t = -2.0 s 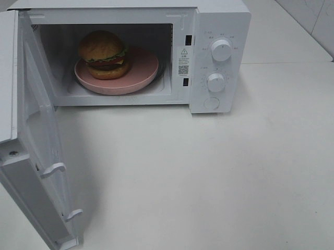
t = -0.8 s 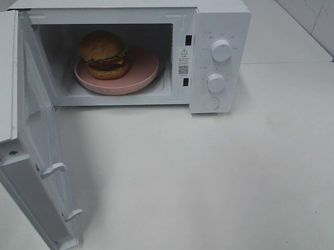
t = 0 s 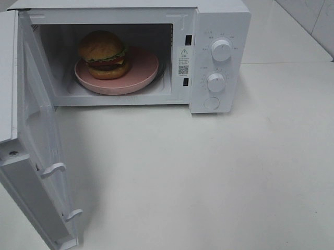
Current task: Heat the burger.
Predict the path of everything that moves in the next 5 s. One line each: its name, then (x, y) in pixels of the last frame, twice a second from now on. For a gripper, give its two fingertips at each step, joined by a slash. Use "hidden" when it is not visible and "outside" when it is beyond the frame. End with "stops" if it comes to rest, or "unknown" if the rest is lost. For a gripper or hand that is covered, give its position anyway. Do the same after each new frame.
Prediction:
white microwave door: (33, 126) (33, 126) (33, 126) (33, 126) (33, 126) (33, 126) (33, 126) (35, 125) (72, 109) (98, 88) (104, 75)
left gripper: outside outside outside outside outside outside outside outside (37, 84)/(40, 87) (61, 65)/(64, 67) (98, 57)/(101, 59)

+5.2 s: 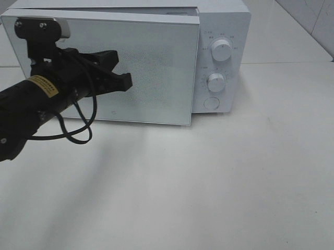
left gripper: (113, 54)/(116, 56) (139, 42)/(143, 44) (158, 43)/(162, 45) (167, 50)/(172, 52) (174, 79)/(180, 81) (138, 100)/(145, 103) (36, 78)/(42, 81) outside outside outside outside

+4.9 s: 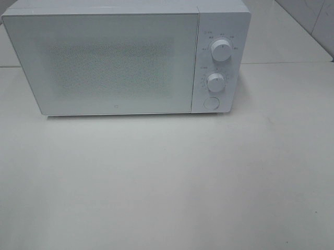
right gripper: outside outside outside outside outside outside outside outside outside (280, 78)/(322, 80) (250, 89)/(294, 91)

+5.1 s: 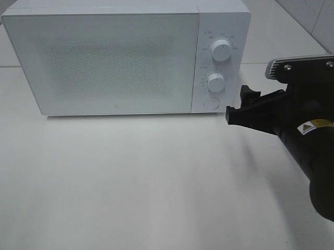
right gripper: (244, 91)/(288, 93) (225, 90)/(266, 91) (213, 85)/(252, 86) (204, 79)/(239, 80) (200, 84)/(235, 85) (199, 82)/(233, 83) (203, 81)/(229, 82) (206, 81)/(225, 82) (207, 80)/(225, 84) (211, 76)/(221, 89) (213, 74)/(218, 90)

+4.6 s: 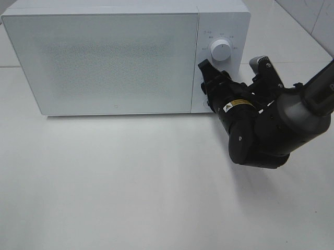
right gripper: (211, 75)/(220, 90) (214, 74)/(217, 91) (215, 74)/(216, 91) (215, 74)/(215, 91) (214, 71)/(215, 95) (211, 68)/(214, 101) (202, 80)/(219, 109) (221, 105)/(245, 122) (253, 128)/(277, 132) outside outside

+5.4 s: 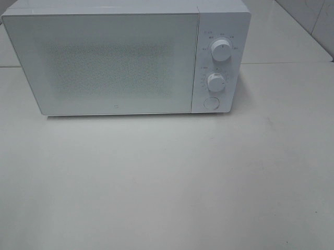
right gripper: outside outside outside outside outside outside (308, 80)/(332, 82) (267, 95)/(309, 97) (226, 103)/(267, 104) (210, 100)/(240, 101) (220, 97)/(230, 97)

